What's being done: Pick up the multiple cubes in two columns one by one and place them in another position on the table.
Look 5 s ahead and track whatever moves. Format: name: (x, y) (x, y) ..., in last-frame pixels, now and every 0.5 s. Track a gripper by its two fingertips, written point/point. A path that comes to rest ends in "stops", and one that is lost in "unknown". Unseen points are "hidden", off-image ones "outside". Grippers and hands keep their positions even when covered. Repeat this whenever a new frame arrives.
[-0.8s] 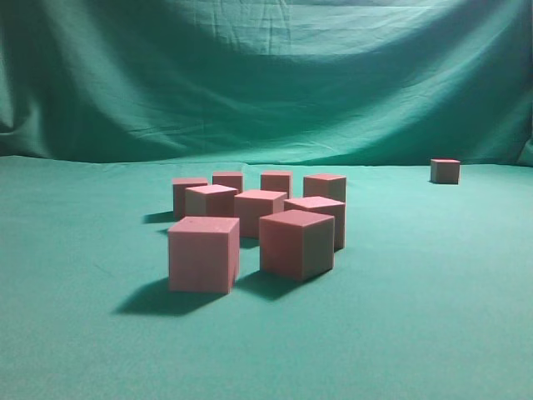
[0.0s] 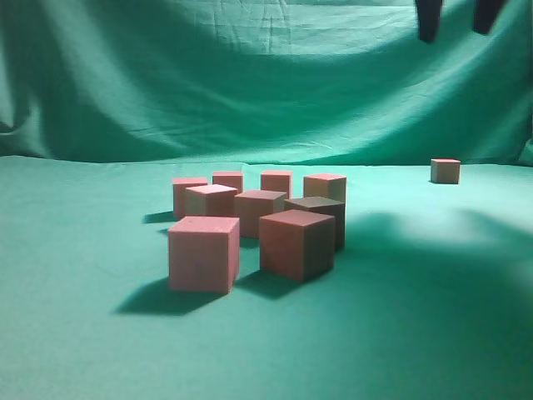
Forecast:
pink cube: (445, 171) (445, 171) (445, 171) (444, 163) (443, 132) hidden hidden hidden (122, 162) (120, 195) (121, 230)
black robot gripper: (427, 41)/(481, 33) (444, 117)/(497, 123) (424, 150)/(470, 157) (423, 166)/(464, 171) (426, 138)/(459, 138) outside outside outside (81, 184)/(152, 177) (79, 219)/(151, 209) (81, 255)/(151, 243)

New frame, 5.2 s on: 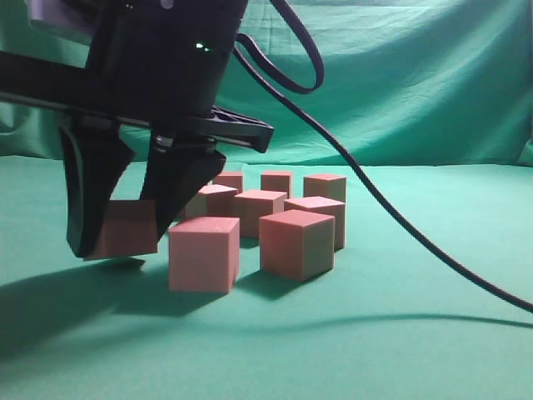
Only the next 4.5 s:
pink cube: (120, 230) (124, 243) stops
black robot gripper: (81, 255)/(150, 243) (25, 161)/(152, 164) outside outside outside outside outside outside outside outside

